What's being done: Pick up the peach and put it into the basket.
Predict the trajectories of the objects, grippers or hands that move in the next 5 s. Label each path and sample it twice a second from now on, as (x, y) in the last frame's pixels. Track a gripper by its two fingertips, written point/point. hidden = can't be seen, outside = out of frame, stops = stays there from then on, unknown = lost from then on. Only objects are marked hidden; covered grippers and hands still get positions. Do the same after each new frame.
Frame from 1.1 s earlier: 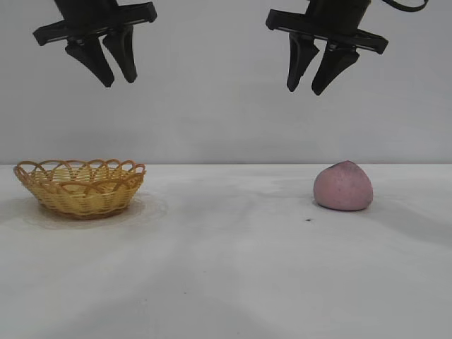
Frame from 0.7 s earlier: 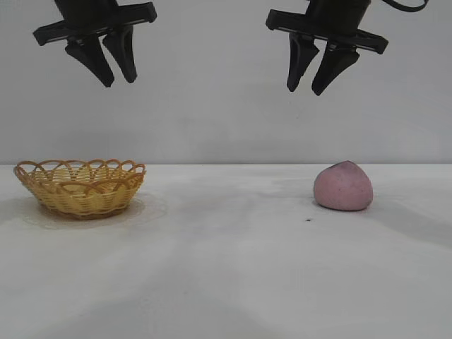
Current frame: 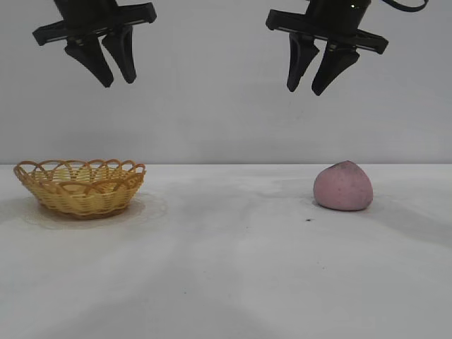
yellow wicker basket: (81, 188) (81, 188) (81, 188) (113, 172) (180, 148) (202, 162) (206, 182) (209, 197) stops
left gripper: (108, 87)/(131, 83) (107, 87)/(130, 83) (27, 130)/(51, 131) (58, 154)/(76, 147) (117, 154)/(124, 134) (93, 154)/(100, 140) (41, 147)/(49, 143) (0, 141)/(8, 145) outside outside outside
right gripper: (291, 90)/(317, 95) (291, 90)/(317, 95) (292, 92)/(318, 96) (292, 93)/(318, 96) (292, 93)/(318, 96) (291, 93)/(317, 96) (290, 93)/(315, 97) (289, 93)/(315, 97) (290, 95)/(317, 99) (292, 97)/(318, 101) (303, 106)/(329, 109)

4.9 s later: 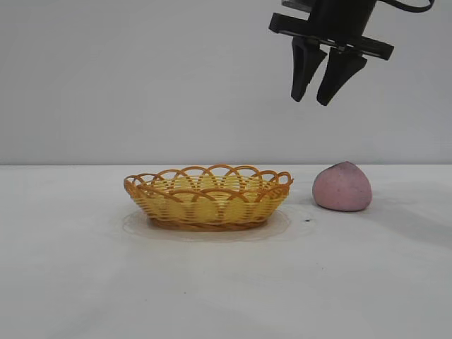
pink peach: (343, 187) (343, 187) (326, 157) (209, 161) (201, 188) stops
right gripper: (297, 101)/(323, 105) (336, 131)/(363, 131) (322, 143)/(332, 137) (209, 142)/(222, 138) (192, 123)/(235, 129) (379, 126)/(422, 129) (417, 94)/(451, 97) outside outside outside outside

